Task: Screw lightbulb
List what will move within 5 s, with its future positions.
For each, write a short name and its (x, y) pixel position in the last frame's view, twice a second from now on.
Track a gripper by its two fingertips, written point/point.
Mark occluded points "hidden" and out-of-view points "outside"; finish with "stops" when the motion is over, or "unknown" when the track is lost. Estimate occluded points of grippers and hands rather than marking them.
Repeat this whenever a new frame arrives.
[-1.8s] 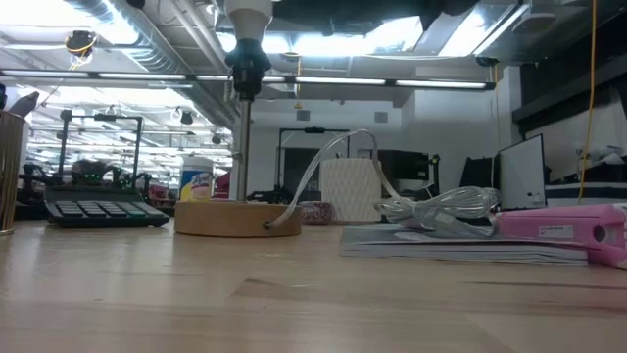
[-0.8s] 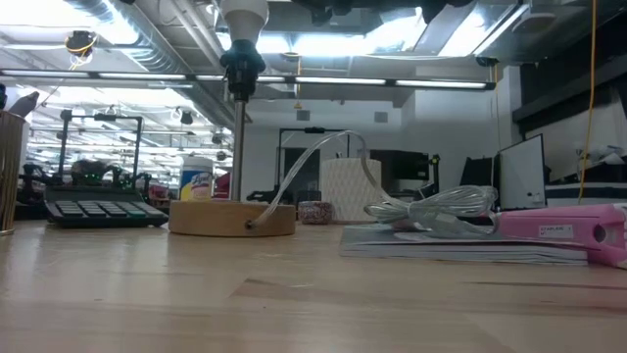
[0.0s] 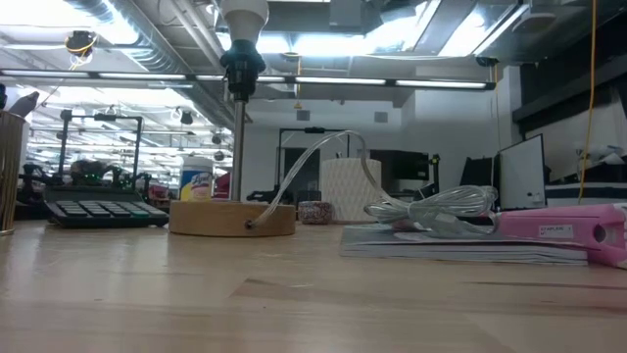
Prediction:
white light bulb: (245, 16) (245, 16) (243, 16) (240, 22) (243, 23) (243, 23) (245, 25) (245, 30) (248, 31) stops
bundled clear power cord: (424, 205) (424, 205) (424, 205) (435, 202) stops
robot's left gripper: outside outside (224, 3)/(224, 3) outside outside (221, 5)/(221, 5) (224, 3)/(224, 3) outside (220, 5)/(220, 5) (233, 18)/(233, 18) (233, 19)/(234, 19)
robot's right gripper: outside outside outside (265, 15)/(265, 15) outside outside (264, 8)/(264, 9) (268, 21)/(268, 21) outside (271, 12)/(271, 12) (270, 26)/(271, 26)

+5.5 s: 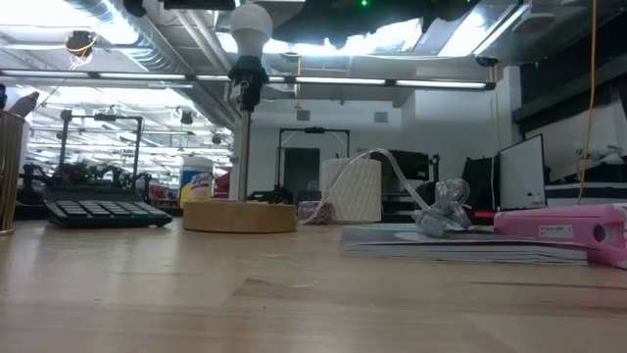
robot's left gripper: (233, 4)/(233, 4) (226, 6)/(226, 6) (231, 21)/(232, 21) (232, 16)/(232, 16) (226, 2)/(226, 2) (226, 21)/(227, 21) (235, 18)/(235, 18) (232, 4)/(232, 4) (227, 10)/(227, 10) (237, 24)/(237, 24) (236, 12)/(236, 12)
robot's right gripper: (273, 35)/(274, 36) outside (267, 20)/(267, 20) (274, 30)/(275, 31) (278, 26)/(279, 27) (275, 6)/(276, 6) (274, 32)/(275, 33) (277, 39)/(278, 39) outside (274, 22)/(274, 22) (279, 36)/(280, 36)

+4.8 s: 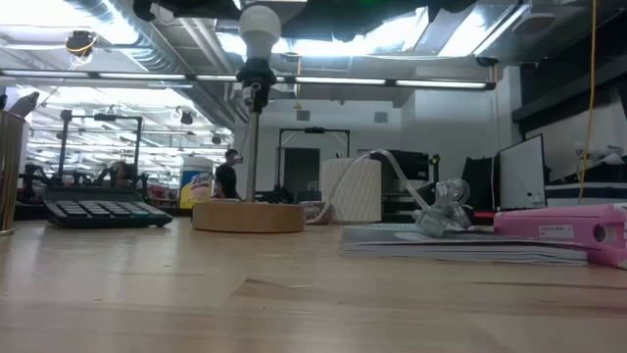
robot's left gripper: (238, 16)/(238, 16) (231, 5)/(231, 5) (232, 20)/(232, 20) (239, 20)/(239, 20) (244, 11)/(244, 11) outside outside (231, 1)/(231, 1) (234, 20)/(234, 20) (239, 27)/(240, 27) (224, 25)/(224, 25)
robot's right gripper: (279, 32)/(279, 32) (283, 34)/(284, 35) (279, 4)/(279, 4) (273, 21)/(274, 22) (280, 31)/(281, 31) (285, 30)/(285, 31) (320, 4)/(320, 5) outside (286, 7)/(286, 8) (284, 26)/(285, 27) (287, 30)/(287, 31)

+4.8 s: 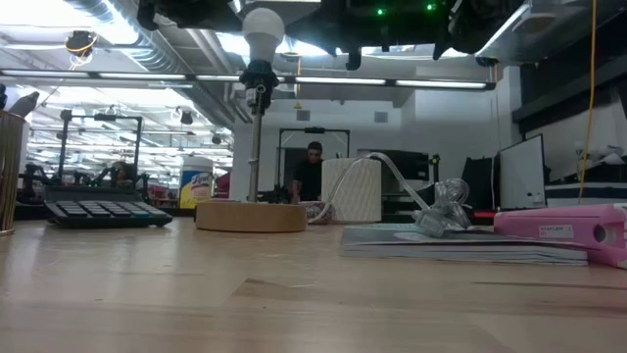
robot's left gripper: (240, 26)/(240, 26) (227, 31)/(227, 31) (246, 33)/(246, 33) (247, 26)/(248, 26) (232, 27)/(232, 27) (241, 37)/(241, 37) (248, 34)/(248, 34) (248, 32)/(248, 32) (239, 33)/(239, 33) (247, 37)/(247, 37) (246, 34)/(246, 34)
robot's right gripper: (287, 32)/(287, 32) (283, 20)/(284, 21) (286, 32)/(286, 33) (289, 36)/(290, 37) (293, 31)/(293, 32) (288, 11)/(289, 11) (290, 25)/(291, 26) (287, 40)/(287, 41) (301, 28)/(302, 28) (281, 30)/(281, 31) (286, 36)/(287, 37)

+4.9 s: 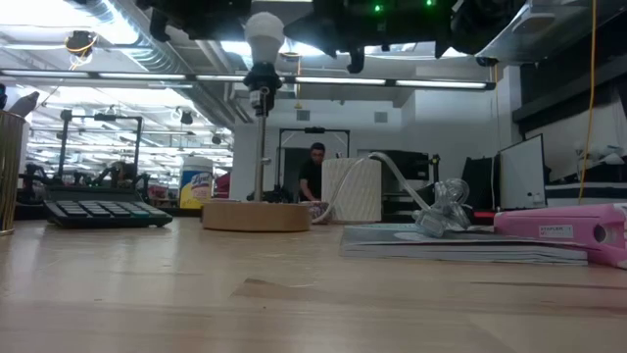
bundled clear power cord: (435, 202) (417, 203) stops
robot's left gripper: (247, 35)/(247, 35) (247, 29)/(248, 29) (245, 30)/(246, 30) (246, 27)/(246, 27) (246, 28)/(246, 28) (235, 25)/(235, 25) (229, 27)/(229, 27) (230, 37)/(230, 37) (234, 28)/(234, 28) (250, 31)/(250, 31) (251, 30)/(251, 30)
robot's right gripper: (285, 35)/(286, 36) (288, 39)/(288, 40) (286, 33)/(286, 34) (286, 26)/(286, 27) (285, 37)/(285, 38) (283, 36)/(284, 37) (299, 25)/(300, 26) (292, 17)/(297, 29) (274, 36)/(287, 58) (271, 43)/(285, 63) (266, 45)/(280, 65)

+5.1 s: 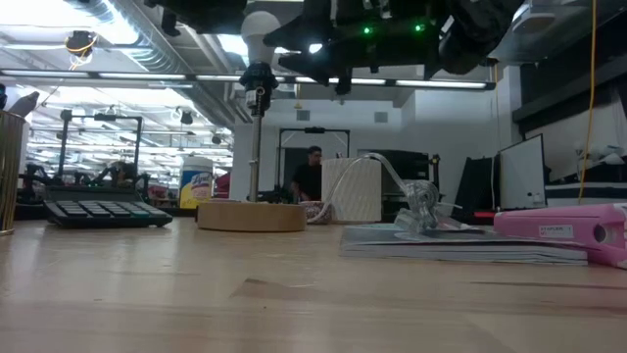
robot's left gripper: (251, 30)/(251, 30) (251, 34)/(251, 34) (250, 24)/(250, 24) (250, 13)/(250, 13) (239, 3)/(239, 3) (247, 25)/(247, 25) (253, 16)/(253, 16) (254, 11)/(255, 11) outside outside (227, 31)/(227, 31)
robot's right gripper: (266, 42)/(280, 63) (257, 42)/(272, 62) (258, 48)/(274, 66) (258, 48)/(274, 66) (255, 46)/(270, 64) (254, 45)/(269, 64) (255, 45)/(270, 64) (255, 46)/(270, 64) (255, 48)/(270, 67) (253, 55)/(267, 73) (253, 54)/(267, 72)

